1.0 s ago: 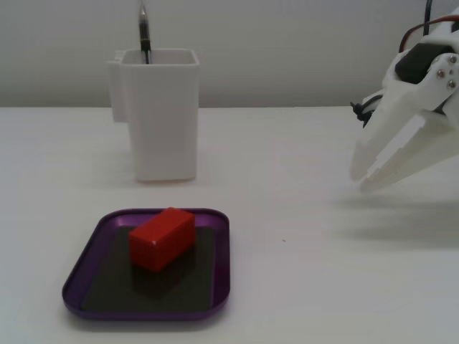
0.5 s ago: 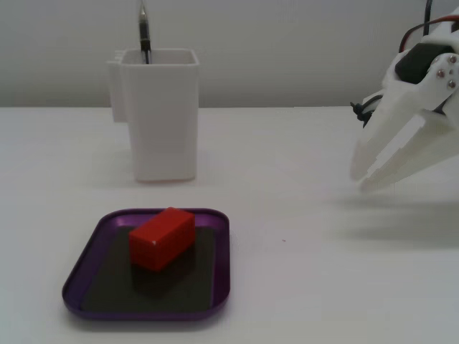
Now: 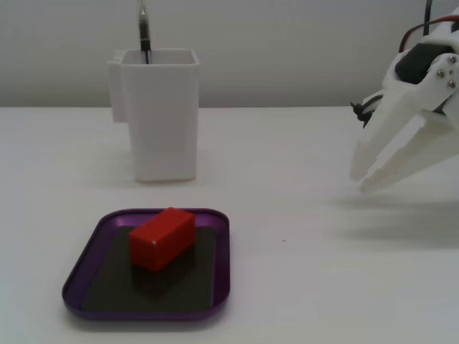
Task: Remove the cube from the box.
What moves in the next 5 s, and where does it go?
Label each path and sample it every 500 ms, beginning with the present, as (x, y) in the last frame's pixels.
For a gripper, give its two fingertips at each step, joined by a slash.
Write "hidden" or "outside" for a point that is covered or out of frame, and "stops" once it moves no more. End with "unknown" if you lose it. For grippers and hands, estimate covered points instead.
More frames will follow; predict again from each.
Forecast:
red block: (162, 239) (162, 239) (162, 239) (162, 239) (162, 239) (162, 239) (162, 239) (164, 239) (169, 239) (201, 140) (276, 180)
white robot gripper: (355, 178)/(362, 190) (339, 161)/(346, 175) (292, 111)/(315, 127) (198, 148)/(256, 166) (141, 196)/(207, 216) (129, 222)/(188, 243) (130, 220)/(186, 241) (134, 227)/(187, 246) (144, 241)/(188, 255) (173, 152)/(222, 157) (249, 189)/(297, 186)

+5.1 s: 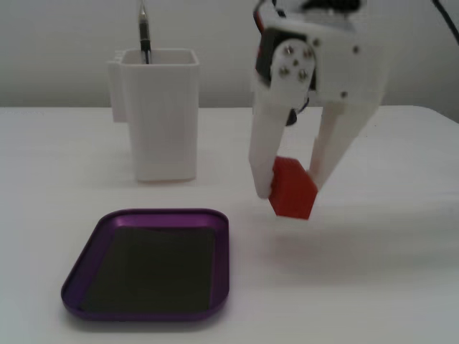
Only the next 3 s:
red block: (291, 188) (288, 227) (269, 238) stops
white robot gripper: (264, 196)/(312, 191) (262, 229)/(313, 229) (250, 185)/(311, 204) (274, 76)/(320, 121) (301, 125)/(338, 169) (314, 143)/(349, 179) (340, 166)/(349, 179)

